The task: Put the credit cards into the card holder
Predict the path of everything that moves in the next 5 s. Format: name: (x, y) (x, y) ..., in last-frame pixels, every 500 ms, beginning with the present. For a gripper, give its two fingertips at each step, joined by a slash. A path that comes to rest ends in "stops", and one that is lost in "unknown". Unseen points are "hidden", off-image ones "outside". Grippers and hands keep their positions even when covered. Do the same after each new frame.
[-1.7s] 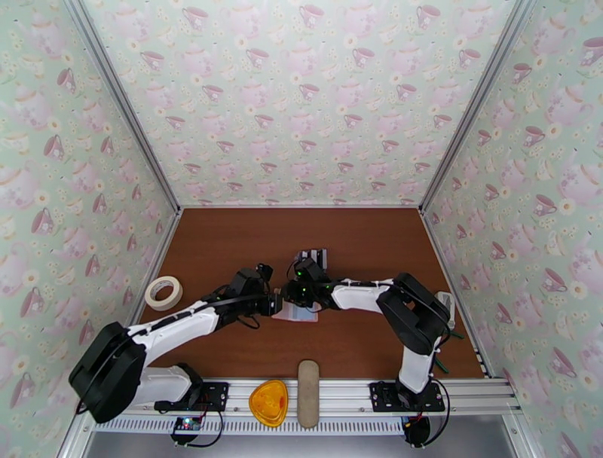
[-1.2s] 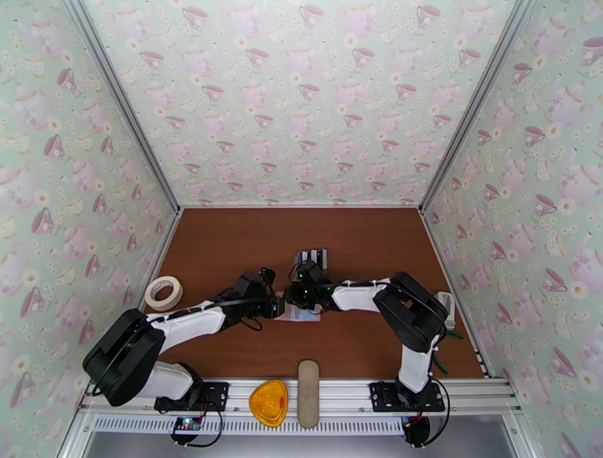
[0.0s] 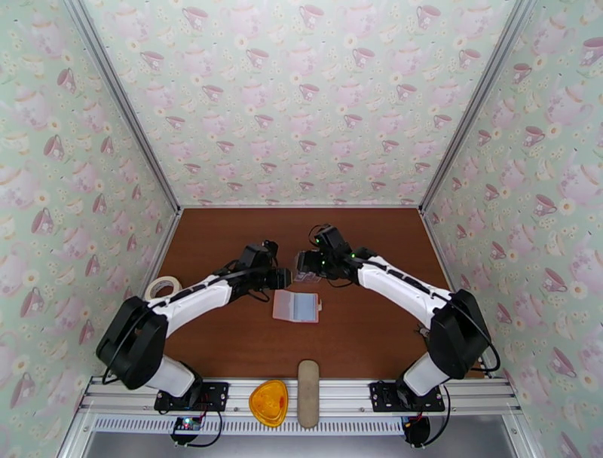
left gripper: (290, 284)/(290, 273) (294, 275)/(294, 265) (298, 266)/(298, 256) (299, 269)/(299, 259) stops
right gripper: (298, 268)/(300, 256) (307, 264)/(308, 254) (316, 261)/(316, 253) stops

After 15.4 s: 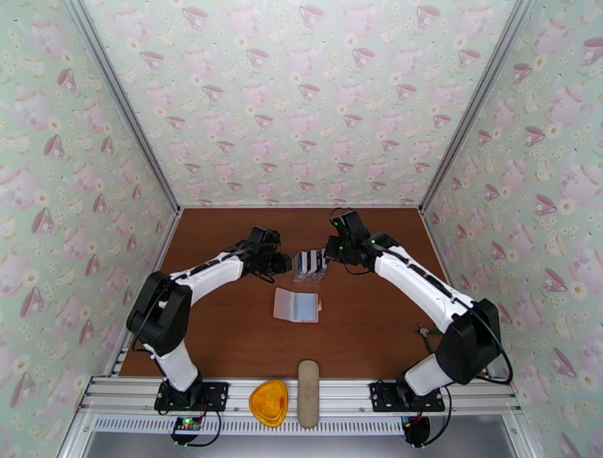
black credit card: (325, 258) (322, 273) (311, 290) (305, 294) (302, 301) (301, 303) stops
left gripper: (291, 268)/(291, 260) (290, 284)/(290, 276) (285, 296)/(285, 290) (283, 301)/(283, 297) (281, 304)/(281, 300) stops
right gripper: (326, 256)/(326, 254) (323, 273)/(323, 270) (314, 291)/(314, 288) (310, 296)/(310, 293) (307, 302)/(307, 299) (305, 304)/(305, 302) stops

